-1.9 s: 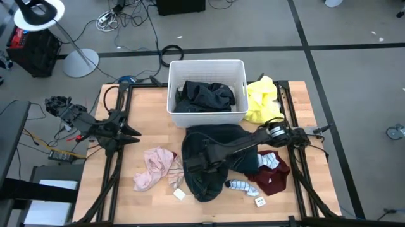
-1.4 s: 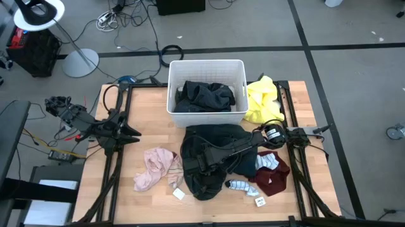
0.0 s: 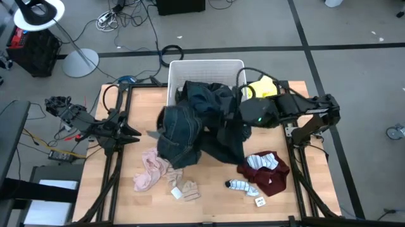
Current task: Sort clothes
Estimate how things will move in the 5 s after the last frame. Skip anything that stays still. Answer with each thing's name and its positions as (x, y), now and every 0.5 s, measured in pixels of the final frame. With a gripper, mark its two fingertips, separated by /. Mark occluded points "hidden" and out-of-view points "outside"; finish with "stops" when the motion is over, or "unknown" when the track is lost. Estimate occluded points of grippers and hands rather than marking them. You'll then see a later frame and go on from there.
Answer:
dark blue jeans: (202, 129) (202, 99) (202, 69) (211, 66) (208, 87) (215, 87) stops
robot's left gripper: (142, 136)/(140, 141) (142, 136)/(140, 141) (142, 132)/(141, 138) (143, 130)/(141, 136) (143, 130)/(141, 136) (143, 130)/(141, 137) (143, 131)/(141, 137) (143, 130)/(141, 136) (145, 128)/(143, 135) (158, 136)/(157, 143) (167, 137)/(166, 144)
robot's right gripper: (208, 111)/(208, 109) (211, 64)/(212, 62) (220, 35)/(221, 33) (209, 47)/(210, 46) (189, 82)/(189, 81) (201, 96)/(201, 96) (198, 95)/(200, 91) (204, 83)/(208, 77) (218, 86)/(222, 80) (241, 133)/(246, 127) (259, 165)/(264, 159)

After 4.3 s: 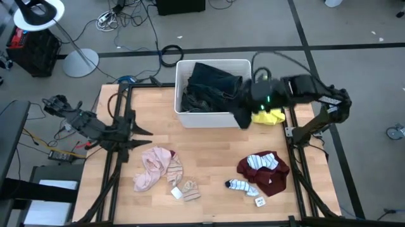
blue striped sock: (263, 161) (263, 161) (263, 161) (263, 161) (263, 161) (261, 162) (256, 163) (236, 131) (234, 88) (234, 90) (234, 92)
robot's left gripper: (153, 135)/(152, 141) (165, 139)/(164, 145) (171, 129)/(171, 136) (177, 124)/(178, 130) (177, 123)/(178, 129) (177, 126)/(177, 133) (177, 128)/(177, 134) (177, 131)/(176, 137) (175, 124)/(174, 130) (164, 117)/(164, 123) (163, 117)/(163, 123)
robot's right gripper: (230, 112)/(233, 106) (251, 157)/(256, 151) (269, 168)/(274, 162) (269, 166)/(271, 159) (262, 167)/(261, 160) (256, 167)/(256, 166) (252, 161)/(252, 161) (238, 129)/(238, 129) (238, 88)/(238, 88) (239, 91)/(239, 91) (235, 95)/(236, 92)

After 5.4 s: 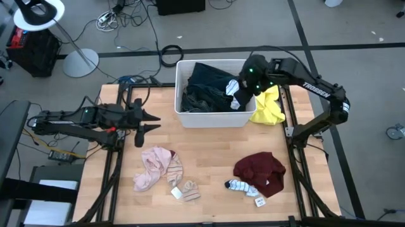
yellow garment: (266, 102) (266, 102) (266, 102) (266, 102) (265, 103) (266, 104) (267, 106) (272, 81) (250, 50) (217, 52) (201, 71)
robot's left gripper: (161, 120)/(161, 125) (154, 117)/(154, 123) (154, 116)/(154, 122) (154, 113)/(155, 119) stops
robot's right gripper: (238, 97)/(242, 94) (256, 109)/(261, 107) (269, 111)/(276, 110) (264, 111)/(277, 110) (254, 101)/(266, 99) (255, 108)/(259, 107) (267, 105)/(268, 104) (277, 76)/(278, 76) (258, 39)/(259, 39) (217, 33)/(218, 33) (199, 63)/(199, 62)

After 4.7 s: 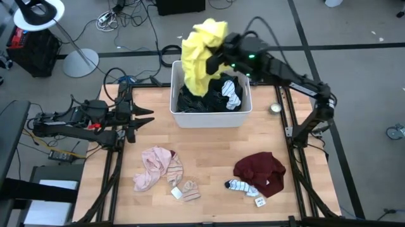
yellow garment: (204, 55) (198, 78) (196, 85) stops
robot's left gripper: (154, 112)/(155, 118) (154, 112)/(155, 118) (154, 115)/(155, 121) (154, 115)/(155, 121) (154, 114)/(155, 120) (154, 113)/(154, 119) (154, 122)/(154, 125) (156, 130)/(156, 132) (169, 134)/(170, 139) (172, 153)/(173, 156) (176, 159)/(177, 163)
robot's right gripper: (208, 44)/(209, 43) (195, 74)/(195, 73) (193, 95)/(194, 94) (196, 90)/(199, 87) (207, 81)/(213, 77) (223, 98)/(229, 93) (231, 131)/(239, 127) (232, 151)/(239, 147) (239, 160)/(245, 155) (241, 186)/(244, 179) (243, 188)/(244, 181)

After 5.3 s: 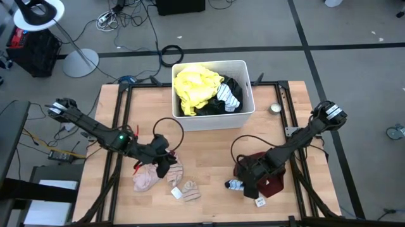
blue striped sock with tag: (243, 187) (243, 188) (240, 172) (234, 147) (229, 114) (232, 85) (235, 95) (237, 100) stops
robot's left gripper: (176, 159)/(178, 162) (176, 159)/(178, 162) (176, 159)/(178, 162) (174, 156)/(175, 160) (168, 149)/(168, 153) (161, 141)/(161, 144) (157, 140)/(158, 144) (157, 139)/(157, 143) (157, 137)/(158, 141) (158, 134)/(159, 138) (159, 132)/(160, 136)
robot's right gripper: (241, 187)/(241, 180) (241, 187)/(241, 182) (241, 186)/(241, 186) (236, 162)/(236, 162) (232, 113)/(232, 113) (235, 79)/(235, 79) (233, 103)/(233, 103) (229, 105)/(232, 103) (235, 100)/(241, 96) (245, 125)/(251, 120) (247, 145)/(254, 140)

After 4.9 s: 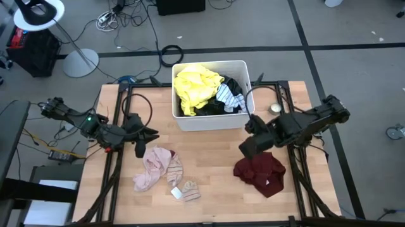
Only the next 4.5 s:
pink garment: (153, 168) (153, 169) (153, 169) (153, 172) (159, 166) (178, 148) (201, 122) (210, 107) (208, 105) (205, 103)
robot's left gripper: (159, 132)/(160, 136) (159, 136)/(161, 143) (156, 154)/(158, 160) (157, 161)/(159, 166) (159, 161)/(160, 161) (172, 146)/(172, 146) (198, 118)/(198, 118) (208, 80)/(208, 80) (193, 88)/(193, 88) (199, 101)/(200, 103)
robot's right gripper: (248, 143)/(254, 137) (244, 149)/(250, 144) (241, 150)/(247, 145) (241, 153)/(247, 148) (241, 153)/(246, 147) (239, 173)/(242, 166) (251, 172)/(254, 166) (249, 170)/(252, 165) (242, 157)/(247, 153) (240, 152)/(245, 149)

